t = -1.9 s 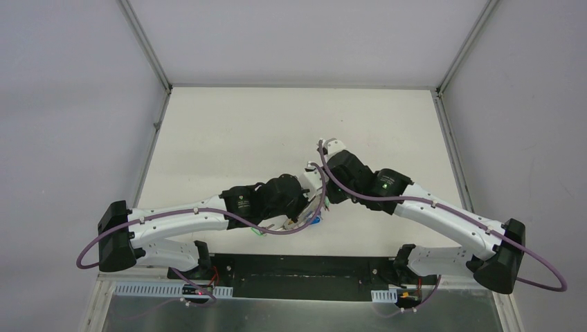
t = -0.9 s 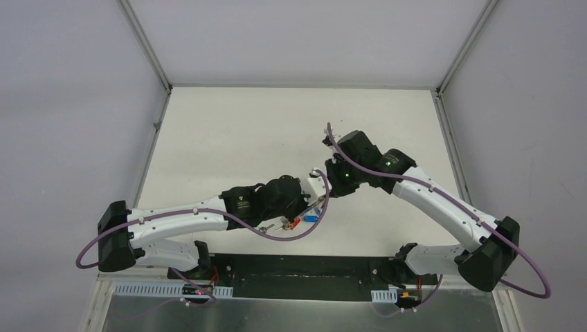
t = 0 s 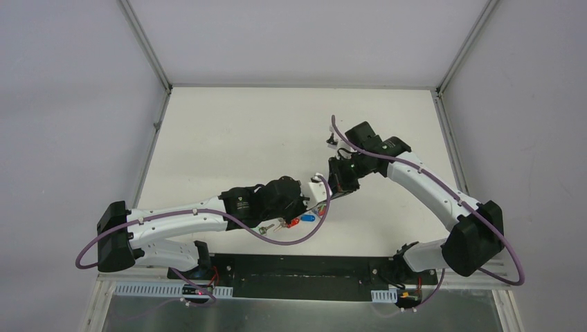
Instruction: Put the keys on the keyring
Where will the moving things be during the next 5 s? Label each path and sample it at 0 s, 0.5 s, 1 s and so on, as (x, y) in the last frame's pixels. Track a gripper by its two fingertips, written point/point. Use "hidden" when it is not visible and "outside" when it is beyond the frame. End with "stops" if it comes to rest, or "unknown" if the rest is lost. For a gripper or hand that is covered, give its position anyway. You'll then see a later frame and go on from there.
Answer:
metal keyring with red, yellow and blue tagged keys: (308, 213) (311, 213) (313, 215) (312, 220) (311, 224) (312, 226) (313, 228) (311, 230) (311, 225) (314, 222) (315, 223)
robot's left gripper: (306, 203)/(306, 203) (306, 200)/(308, 206) (309, 192)/(315, 212) (315, 196)/(315, 208) (326, 205)/(325, 208) (326, 206)/(326, 206) (327, 209)/(327, 210) (324, 208)/(324, 208) (313, 200)/(313, 200) stops

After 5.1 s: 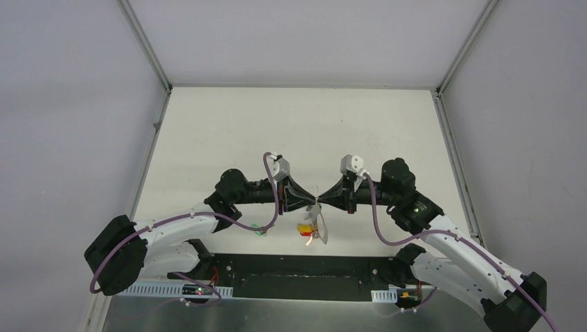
robot's left gripper: (315, 198)/(316, 200) (314, 192)/(315, 205) (322, 204)/(322, 212) (325, 208)/(325, 208) (319, 209)/(319, 209) (318, 206)/(318, 206) (319, 207)/(319, 207) (315, 203)/(315, 215) (318, 205)/(319, 217) (320, 202)/(321, 213) (315, 202)/(316, 210)
robot's right gripper: (318, 198)/(318, 198) (323, 200)/(323, 200) (323, 208)/(323, 208) (323, 208)/(323, 208) (324, 209)/(327, 197) (323, 214)/(324, 203) (318, 206)/(318, 205) (321, 208)/(321, 208) (323, 207)/(323, 207) (324, 211)/(324, 211) (319, 206)/(319, 206)

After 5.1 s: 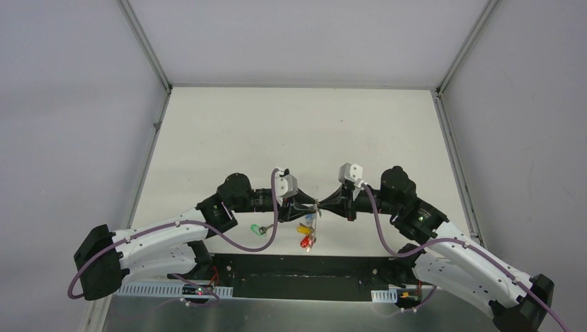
robot's left gripper: (316, 201)/(317, 209) (317, 205)/(317, 205) (312, 205)/(312, 205) (306, 211)/(306, 211) (306, 209)/(306, 209) (309, 202)/(309, 202) (310, 203)/(310, 203) (310, 203)/(310, 203) (304, 192)/(307, 209) (315, 204)/(315, 211) (319, 207)/(319, 207)
robot's right gripper: (318, 205)/(318, 205) (317, 206)/(317, 205) (319, 209)/(323, 191) (314, 206)/(317, 194) (318, 211)/(320, 196) (314, 212)/(315, 200) (312, 208)/(312, 201) (312, 204)/(312, 204) (316, 204)/(316, 204) (320, 208)/(320, 208) (320, 210)/(320, 210)

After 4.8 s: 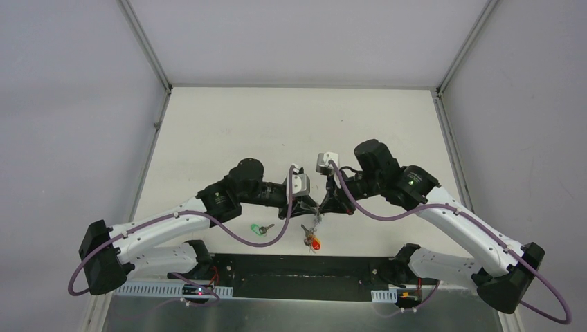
robot's left gripper: (318, 205)/(318, 210) (320, 207)/(320, 207) (314, 205)/(314, 205) (311, 198)/(311, 198) (311, 198)/(311, 198) (307, 193)/(309, 206) (316, 203)/(317, 212) (319, 209)/(319, 212) (320, 210)/(320, 210) (314, 211)/(314, 211) (308, 205)/(308, 205)
robot's right gripper: (320, 210)/(320, 210) (320, 210)/(320, 210) (325, 209)/(329, 191) (316, 204)/(318, 194) (312, 199)/(312, 199) (314, 204)/(314, 204) (319, 209)/(319, 209) (318, 210)/(318, 210) (318, 210)/(318, 210) (321, 216)/(323, 197) (319, 208)/(320, 198)

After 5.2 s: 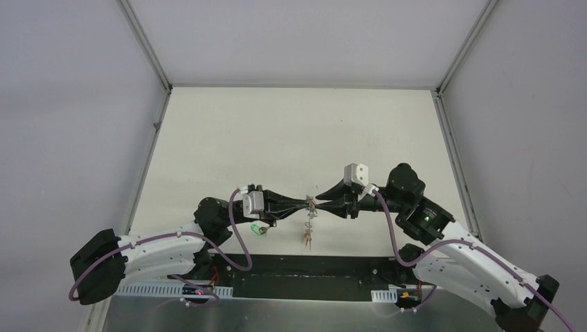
robot's left gripper: (307, 203)/(307, 203) (308, 203)/(308, 203) (308, 202)/(308, 204) (309, 191)/(310, 202) (316, 205)/(316, 211) (317, 209)/(317, 209) (315, 209)/(315, 209) (315, 209)/(315, 209) (313, 189)/(315, 217) (296, 167)/(311, 195) (268, 186)/(291, 199)
robot's right gripper: (315, 205)/(315, 199) (309, 204)/(309, 200) (308, 202)/(308, 202) (313, 206)/(313, 206) (316, 208)/(316, 208) (316, 209)/(317, 203) (318, 212)/(321, 198) (315, 208)/(315, 207) (316, 211)/(316, 211) (318, 212)/(318, 212) (320, 219)/(320, 219)

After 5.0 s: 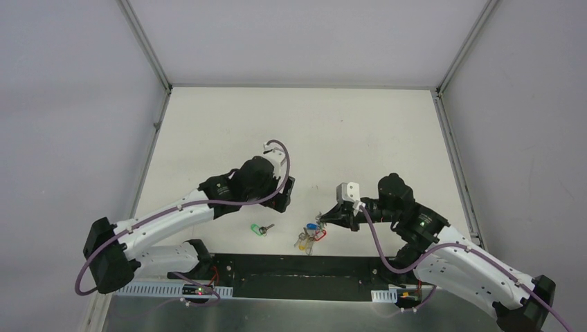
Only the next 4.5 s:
robot's left gripper: (267, 187)/(290, 200) (256, 208)/(282, 214) (254, 225)/(272, 222) (255, 229)/(270, 226) (256, 230)/(269, 228) (257, 230)/(267, 228) (261, 233)/(267, 232) stops

